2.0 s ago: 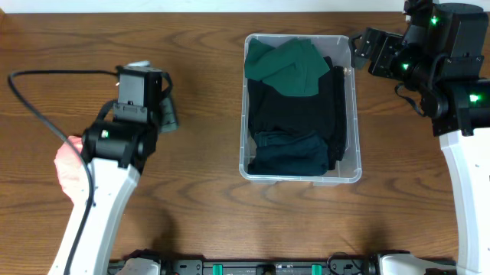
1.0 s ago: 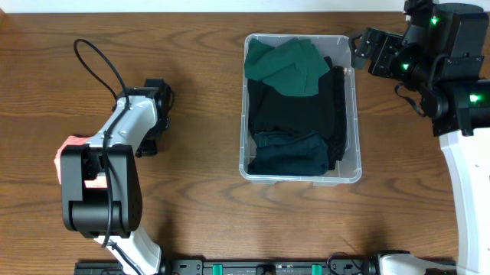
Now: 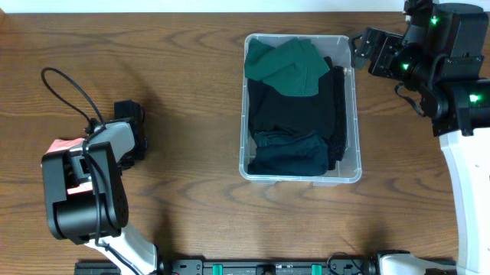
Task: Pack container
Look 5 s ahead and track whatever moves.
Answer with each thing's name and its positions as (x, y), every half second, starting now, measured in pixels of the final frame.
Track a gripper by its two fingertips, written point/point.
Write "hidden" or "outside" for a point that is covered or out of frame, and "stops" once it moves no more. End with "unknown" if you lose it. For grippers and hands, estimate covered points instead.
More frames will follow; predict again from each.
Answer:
pink cloth: (81, 170) (81, 168) (105, 153) (164, 104) (255, 94) (299, 118) (316, 92) (301, 119) (302, 125) stops
robot's left gripper: (82, 173)/(103, 168) (94, 175)/(104, 173) (90, 150)/(91, 150) (148, 84)/(149, 84) (255, 85)/(255, 86) (300, 115)/(300, 116) (313, 76)/(314, 77) (285, 134)/(286, 136) (282, 126)/(298, 148) (297, 82)/(311, 95) (317, 106)/(325, 116)

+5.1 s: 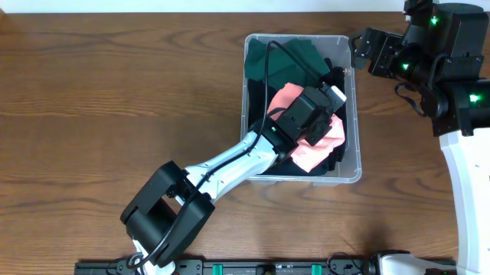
green cloth: (286, 66) (286, 66) (286, 66) (286, 66) (284, 67) (283, 67) (281, 68) (278, 72) (280, 70) (280, 70) (285, 70)
robot's left gripper: (317, 108)/(326, 117) (303, 88)/(321, 102) (209, 53)/(238, 62) (143, 89)/(172, 88) (141, 107)/(170, 106) (141, 107)/(170, 106) (141, 107)/(170, 105) (141, 110)/(169, 109) (141, 108)/(170, 107) (141, 108)/(170, 107) (115, 79)/(156, 71)
robot's right gripper: (352, 39)/(393, 48) (351, 39)/(393, 48) (353, 36)/(391, 44) (294, 17)/(294, 17) (267, 55)/(267, 55) (263, 60)/(263, 60) (257, 53)/(257, 53) (252, 86)/(252, 86) (268, 38)/(268, 38) (287, 79)/(287, 79) (295, 66)/(295, 66)

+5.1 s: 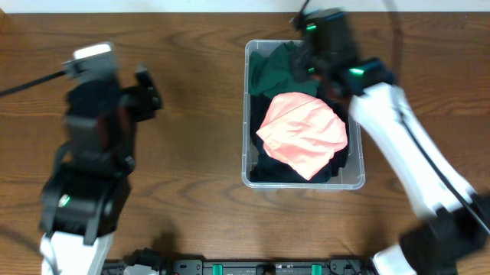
robot's left gripper: (92, 77)/(137, 65) (59, 99)/(114, 84) (101, 103)/(147, 95) (104, 105)/(150, 97) (105, 106)/(151, 99) (87, 126)/(143, 128) (119, 160)/(165, 162) (134, 170)/(174, 173) stops
robot's right gripper: (304, 49)/(306, 48) (399, 28)/(454, 36) (410, 35)/(465, 47) (404, 55)/(458, 66) (400, 72)/(453, 82) (400, 73)/(453, 83) (400, 73)/(453, 83) (400, 73)/(453, 83) (400, 73)/(453, 83) (399, 74)/(453, 83) (399, 78)/(452, 87)

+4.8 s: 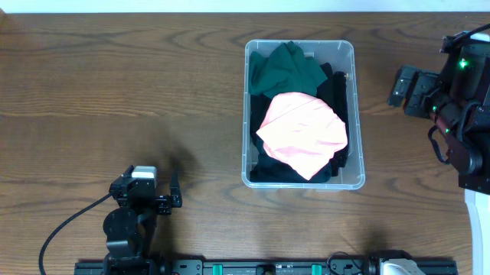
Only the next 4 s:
robot's right gripper: (399, 74)/(453, 84) (400, 63)/(453, 72) (374, 136)/(417, 142) (368, 156)/(408, 161) stops

